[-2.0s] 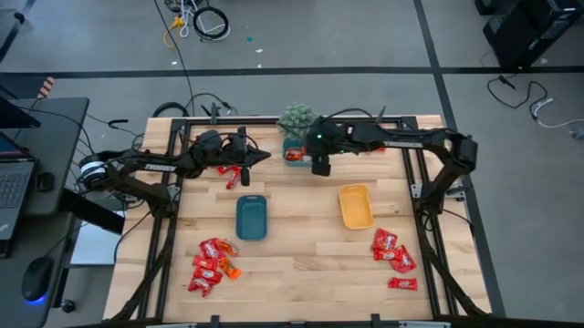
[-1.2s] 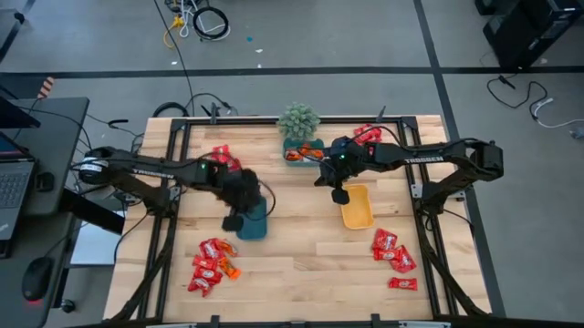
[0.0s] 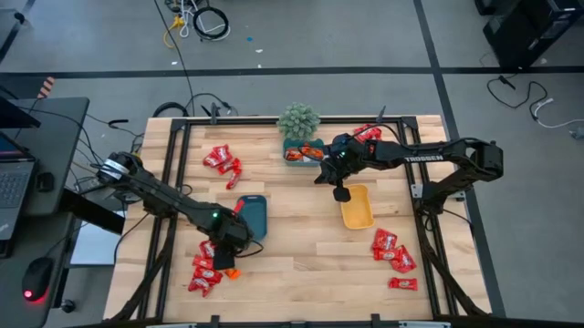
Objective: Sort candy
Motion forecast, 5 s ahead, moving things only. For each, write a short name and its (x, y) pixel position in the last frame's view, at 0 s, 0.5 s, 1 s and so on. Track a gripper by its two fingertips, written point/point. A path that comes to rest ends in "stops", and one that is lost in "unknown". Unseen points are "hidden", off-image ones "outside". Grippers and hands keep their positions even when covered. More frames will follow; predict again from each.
orange wrapped candy: hidden hidden (233, 244) (263, 194) (289, 152) (299, 149) stops
robot's left gripper: (226, 242)/(227, 251) (229, 242)/(229, 247) (230, 246)/(230, 246) (265, 187)/(265, 187) (288, 150)/(288, 150) (294, 142)/(294, 142) (292, 143)/(294, 149) (286, 159)/(286, 159) (262, 203)/(262, 203) (241, 258)/(241, 259) (233, 270)/(232, 274)
robot's right gripper: (315, 183)/(315, 183) (315, 183)/(315, 183) (315, 182)/(315, 182) (328, 165)/(328, 165) (327, 164)/(327, 164) (330, 165)/(330, 165) (330, 165)/(330, 165) (330, 165)/(330, 165) (326, 171)/(326, 171) (323, 189)/(323, 188) (325, 193)/(325, 193)

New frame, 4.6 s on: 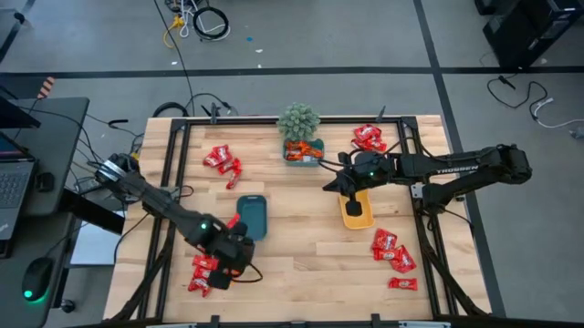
robot's left gripper: (239, 261)/(239, 263) (232, 270)/(231, 275) (230, 265)/(229, 275) (233, 256)/(231, 269) (233, 260)/(233, 261) (272, 217)/(272, 218) (297, 160)/(297, 161) (303, 149)/(303, 149) (304, 145)/(305, 152) (307, 145)/(308, 151) (311, 156)/(311, 156)
robot's right gripper: (324, 190)/(324, 190) (325, 193)/(325, 193) (325, 193)/(325, 193) (325, 193)/(325, 193) (325, 193)/(325, 193) (335, 180)/(335, 180) (338, 168)/(338, 168) (335, 161)/(335, 160) stops

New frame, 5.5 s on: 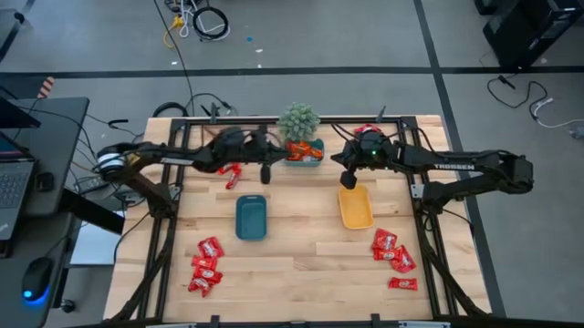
red candy bar: hidden (362, 146) (359, 152) (356, 158) (353, 171) (354, 201) hidden (350, 211) stops
robot's left gripper: (291, 153)/(291, 153) (279, 162)/(279, 163) (278, 164)/(278, 164) stops
robot's right gripper: (331, 158)/(331, 158) (356, 146)/(357, 145) (359, 150)/(365, 144) (357, 150)/(358, 149) (353, 177)/(354, 176) (356, 208)/(357, 207) (347, 215)/(351, 212) (346, 190)/(356, 182) (360, 142)/(369, 136) (368, 145)/(376, 140) (370, 148)/(376, 142)

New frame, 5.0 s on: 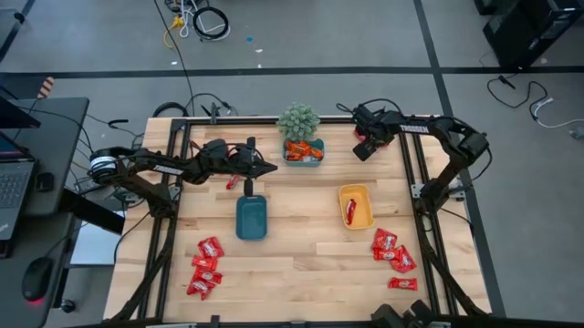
red candy bar: (377, 141) (372, 147) hidden (364, 205) (359, 209) stops
red candy bar: (387, 254) (387, 254) (387, 254) (387, 254) (387, 254) (387, 254) (387, 254) hidden hidden (362, 210) (357, 208)
robot's right gripper: (370, 148)/(376, 142) (368, 150)/(368, 150) (366, 176)/(366, 176) (363, 203)/(363, 203) (353, 208)/(358, 205) (373, 240)/(376, 231) (387, 264)/(389, 247) (390, 263)/(390, 250) (383, 258)/(383, 257) (357, 210)/(358, 209) (350, 211)/(355, 206)

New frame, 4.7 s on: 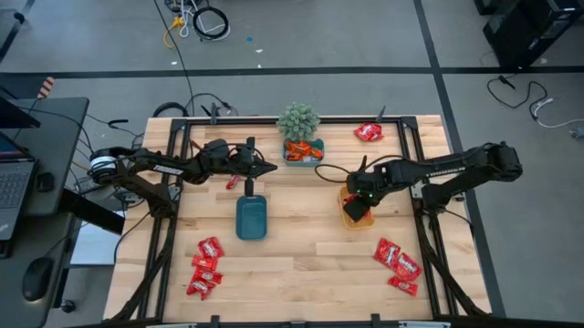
red candy bar: (402, 285) (402, 285) (402, 285) (407, 288) (412, 293) (415, 294) (415, 293) (401, 283) (370, 242) (356, 217) (354, 216)
red candy packet: (407, 267) (407, 267) (407, 267) hidden hidden hidden hidden hidden (388, 273) stops
robot's right gripper: (356, 209)/(359, 206) (355, 221)/(360, 213) (383, 268)/(388, 257) (394, 294)/(396, 280) (400, 288)/(400, 285) (408, 295)/(408, 285) (408, 299)/(407, 289) (392, 287)/(392, 287) (364, 234)/(364, 234) (350, 210)/(352, 209) (344, 210)/(350, 203)

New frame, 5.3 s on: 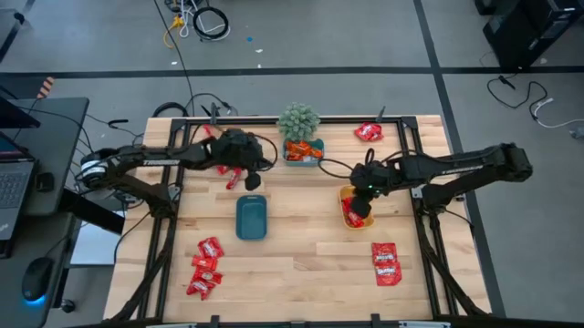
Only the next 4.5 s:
red candy bar: (229, 166) (229, 166) (229, 166) (229, 166) (231, 163) (246, 160) (277, 158) (293, 157) (297, 155) (300, 154)
robot's left gripper: (271, 164)/(271, 165) (238, 165)/(238, 166) (229, 165)/(231, 170) (228, 159)/(232, 169) (229, 163)/(230, 167) (242, 155)/(243, 156) (288, 159)/(288, 160) (296, 153)/(297, 154) (301, 153)/(302, 154) (303, 151)/(304, 155)
robot's right gripper: (353, 194)/(353, 193) (347, 193)/(348, 190) (343, 191)/(344, 187) (342, 190)/(343, 187) (342, 190)/(343, 187) (351, 190)/(352, 187) (330, 187)/(332, 183) (307, 167)/(311, 159) (305, 155)/(309, 149) (307, 151)/(307, 151)

